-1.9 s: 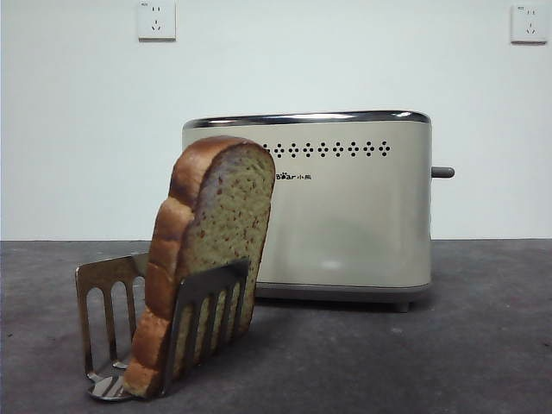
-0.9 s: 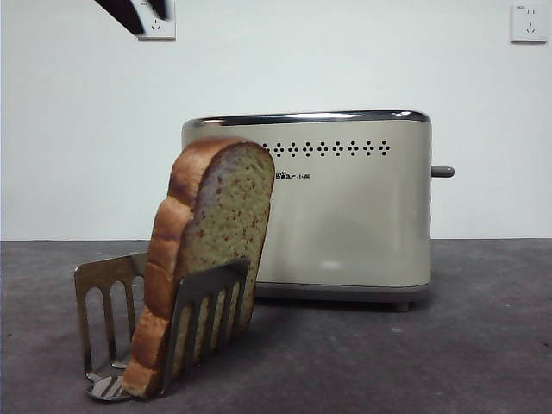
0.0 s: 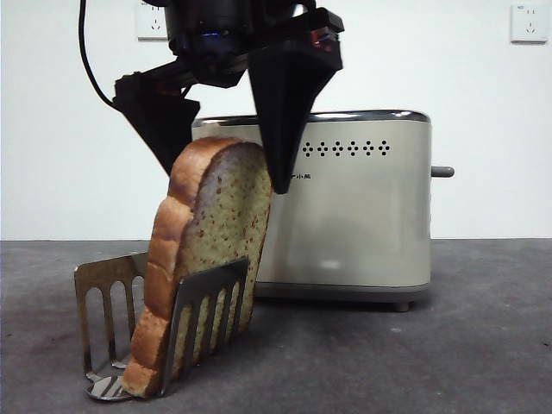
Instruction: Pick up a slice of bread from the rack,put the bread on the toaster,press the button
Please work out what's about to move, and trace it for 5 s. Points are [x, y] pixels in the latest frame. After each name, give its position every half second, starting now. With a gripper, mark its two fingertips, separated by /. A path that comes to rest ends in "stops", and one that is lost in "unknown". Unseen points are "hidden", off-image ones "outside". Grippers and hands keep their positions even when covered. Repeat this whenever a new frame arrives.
slice of bread: [204, 263] [197, 258] [228, 146] [218, 44] [255, 7] [286, 26] [286, 47] [291, 82] [300, 108] [308, 129] [307, 129]
left gripper: [182, 191]/[281, 192] [204, 189]/[230, 195] [226, 89]/[244, 88] outside outside outside outside outside [294, 83]/[290, 86] [312, 88]/[304, 92] outside

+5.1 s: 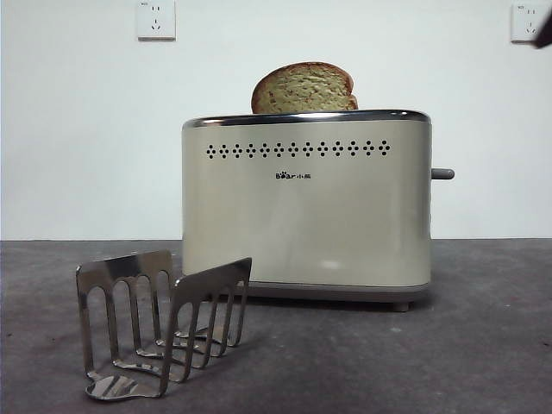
slice of bread: [307, 129] [307, 129] [307, 130] [307, 155] [307, 173] [307, 176] [307, 146] [306, 127] stops
grey toaster lever: [442, 174] [442, 174] [442, 175] [442, 199] [442, 220] [442, 225] [442, 193] [442, 173] stops
right gripper: [534, 43]/[536, 47] [441, 119]/[444, 123] [435, 164]/[438, 167] [439, 189]/[443, 193] [438, 210]/[441, 213] [437, 215]/[440, 218] [443, 169]/[446, 171] [461, 61]/[465, 64] outside outside outside

